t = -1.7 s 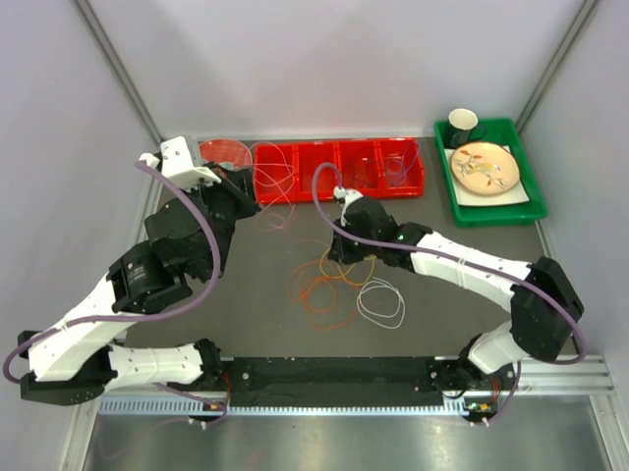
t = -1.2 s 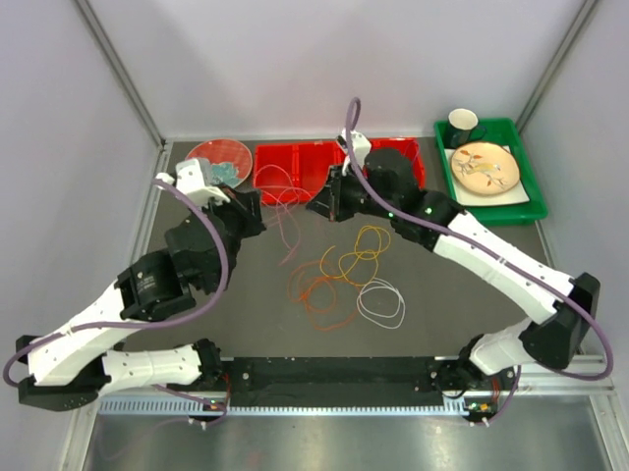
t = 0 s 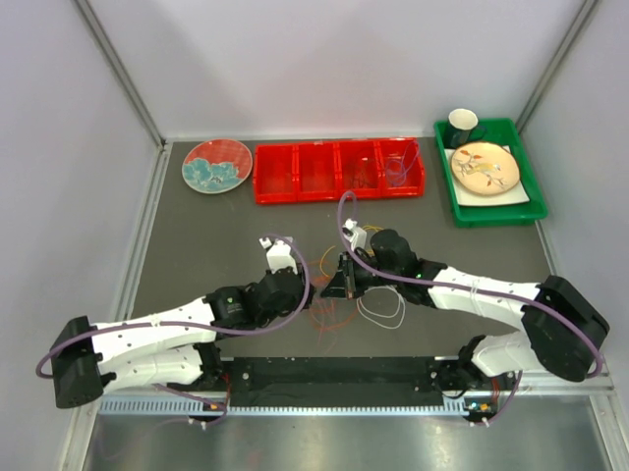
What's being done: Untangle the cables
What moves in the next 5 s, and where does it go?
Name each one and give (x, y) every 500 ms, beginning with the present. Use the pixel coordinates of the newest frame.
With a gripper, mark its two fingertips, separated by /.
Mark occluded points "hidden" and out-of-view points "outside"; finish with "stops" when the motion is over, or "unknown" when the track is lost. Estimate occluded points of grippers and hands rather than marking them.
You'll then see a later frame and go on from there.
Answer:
pink cable: (322, 308) (322, 305) (321, 302) (325, 299) (329, 292) (331, 291) (332, 291) (327, 290) (309, 281) (275, 249) (277, 206)
robot's left gripper: (308, 289)/(314, 289) (299, 289)/(311, 289) (295, 288)/(310, 289) (291, 292)/(308, 293) (297, 298)/(310, 299) (304, 298)/(315, 298) (312, 298)/(313, 298) (310, 295)/(310, 295) (294, 263)/(294, 263) (258, 217)/(258, 217) (258, 168)/(258, 168)
robot's right gripper: (320, 294)/(320, 294) (319, 294)/(319, 294) (319, 294)/(319, 294) (331, 296)/(331, 296) (338, 301)/(338, 301) (338, 302)/(338, 302) (338, 303)/(338, 303) (336, 303)/(341, 302) (330, 291)/(352, 288) (344, 306)/(367, 306) (330, 312)/(348, 310)

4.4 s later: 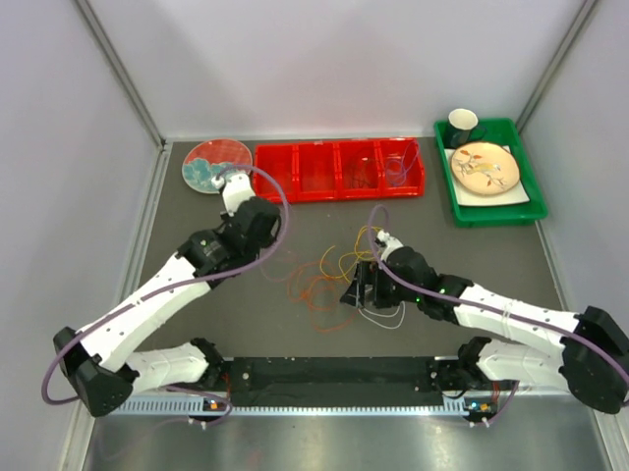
pink cable: (275, 257) (277, 214) (278, 172) (279, 170) (277, 173) (278, 175) (280, 175) stops
orange cable: (320, 295) (316, 293) (312, 291) stops
white cable: (380, 303) (373, 306) (366, 309) (357, 310) stops
robot's left gripper: (261, 227)/(261, 227) (259, 175)/(259, 175) (261, 155)/(261, 155) (263, 153)/(263, 153) (249, 158)/(249, 158) (267, 163)/(267, 163) (281, 167)/(284, 165) (269, 158)/(297, 146) (255, 203)/(282, 193) (284, 277)/(308, 272) (313, 295)/(334, 294)
robot's right gripper: (341, 299)/(365, 298) (335, 311)/(355, 310) (320, 309)/(335, 307) (313, 308)/(325, 306) (313, 307)/(323, 305) (313, 307)/(323, 305) (314, 307)/(324, 305) (323, 310)/(332, 309) (329, 315)/(345, 311) (349, 286)/(373, 283) (363, 300)/(387, 298)

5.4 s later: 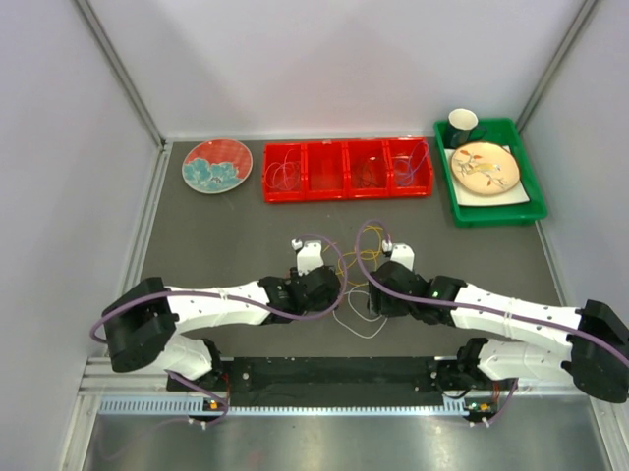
white cable: (361, 311) (365, 305) (362, 240) (373, 285) (371, 291) (372, 292) (374, 292) (374, 293) (373, 296) (371, 296) (371, 277)
robot's left gripper: (315, 296)/(335, 296) (306, 298)/(325, 297) (303, 294)/(321, 293) (297, 294)/(315, 291) (297, 294)/(314, 292) (301, 295)/(315, 293) (300, 290)/(316, 289) (300, 291)/(315, 290) stops
robot's right gripper: (370, 305)/(389, 303) (374, 300)/(374, 300) (378, 211)/(378, 211) (379, 275)/(384, 275) (384, 297)/(419, 302) (376, 285)/(410, 290) (364, 271)/(397, 273) (374, 284)/(407, 284) (385, 290)/(402, 290) (389, 288)/(389, 288) (390, 272)/(390, 272)

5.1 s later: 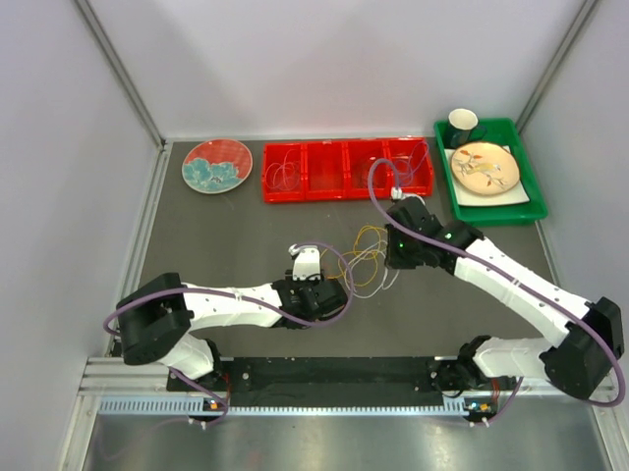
white cable: (371, 269) (358, 226) (346, 184) (332, 166) (328, 167) (325, 169) stops
robot's left gripper: (300, 294)/(315, 294) (296, 291)/(310, 289) (263, 279)/(278, 273) (245, 274)/(259, 264) (248, 274)/(261, 264) (250, 274)/(263, 263) (252, 273)/(266, 263) (257, 273)/(275, 263) (279, 273)/(298, 268) (284, 278)/(302, 274) (283, 279)/(302, 276)
robot's right gripper: (388, 262)/(388, 262) (374, 216)/(374, 216) (361, 167)/(361, 167) (345, 154)/(345, 154) (338, 143)/(338, 143) (313, 148)/(343, 148) (320, 136)/(352, 137) (392, 233)/(426, 239) (390, 270)/(418, 278) (377, 273)/(398, 278) (366, 261)/(383, 265)

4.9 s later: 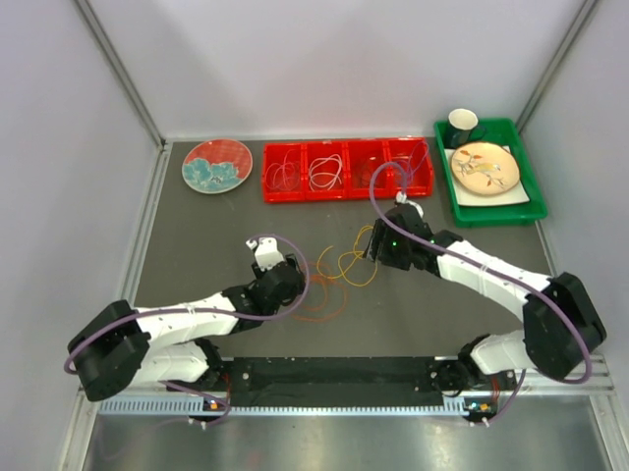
yellow cable: (357, 255) (354, 255) (360, 194) (349, 236) (338, 257) (328, 263) stops
robot's left gripper: (283, 279)/(302, 275) (283, 278)/(302, 274) (283, 278)/(302, 274) (284, 278)/(302, 274) (284, 278)/(303, 274) (281, 275)/(301, 271) (280, 276)/(300, 271) (255, 277)/(275, 266) stops
robot's right gripper: (365, 256)/(384, 261) (373, 264)/(373, 264) (363, 180)/(363, 180) (391, 204)/(391, 204) (363, 238)/(363, 238) (338, 249)/(338, 249) (335, 253)/(354, 252) (317, 240)/(340, 232) (287, 235)/(311, 224) (293, 266)/(316, 256) (294, 263)/(310, 257)

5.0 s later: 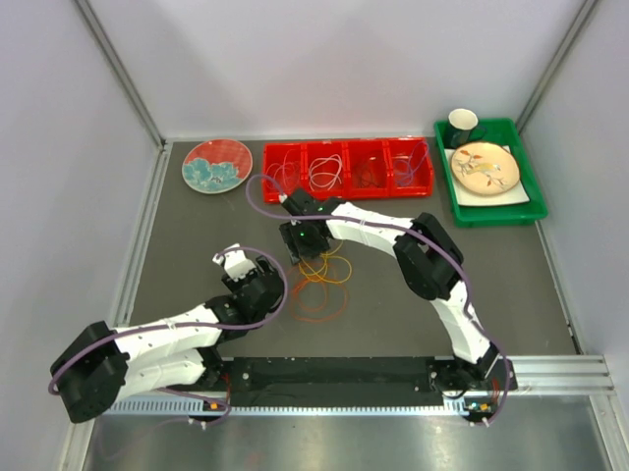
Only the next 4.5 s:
yellow cable: (324, 264) (323, 264) (320, 247) (324, 218) (334, 193) (331, 180) (327, 169) stops
robot's right gripper: (294, 263)/(310, 257) (298, 260)/(300, 260) (300, 255)/(300, 255) (301, 191)/(301, 191) (323, 175)/(323, 175) (323, 152)/(323, 152) (307, 136)/(307, 136) (319, 151)/(319, 151) (305, 148)/(329, 153) (312, 116)/(341, 121)

